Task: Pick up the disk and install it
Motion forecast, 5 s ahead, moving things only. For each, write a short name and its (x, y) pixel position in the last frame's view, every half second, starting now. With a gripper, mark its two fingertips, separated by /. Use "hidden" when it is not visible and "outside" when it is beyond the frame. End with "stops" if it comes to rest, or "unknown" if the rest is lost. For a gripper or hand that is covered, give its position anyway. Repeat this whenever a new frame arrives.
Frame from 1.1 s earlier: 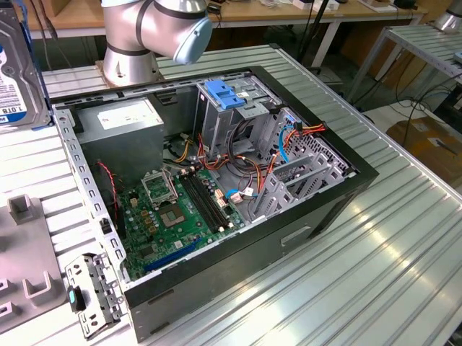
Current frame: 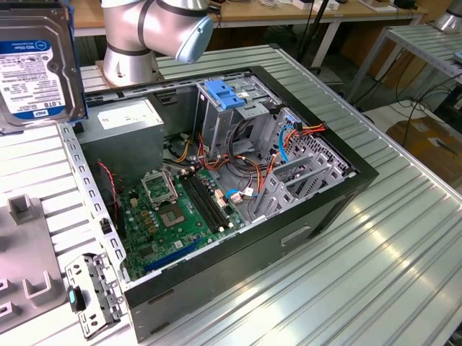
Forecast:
hard disk in blue caddy: (33, 69) (45, 67) (60, 65) (72, 64) (87, 62) (98, 61) (105, 61) (111, 65) (123, 69) (135, 73) (147, 74)
gripper: outside outside/(4, 58) (22, 43)/(27, 56) (38, 41)/(44, 54) (55, 40)/(61, 53) (68, 40)/(75, 52) (78, 40)/(85, 52) (85, 45)/(92, 57) (96, 50)/(104, 62) (108, 53)/(115, 65) (121, 54)/(129, 66)

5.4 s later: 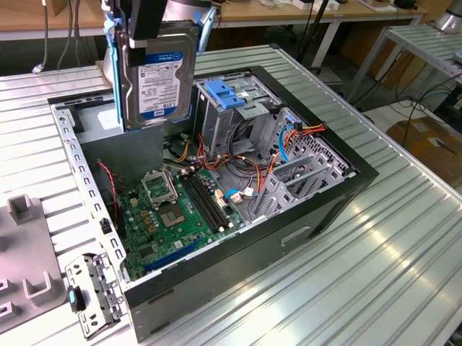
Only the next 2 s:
hard disk in blue caddy: (156, 75) (164, 75) stops
gripper: (132, 55)/(141, 66) (141, 55)/(150, 66) stops

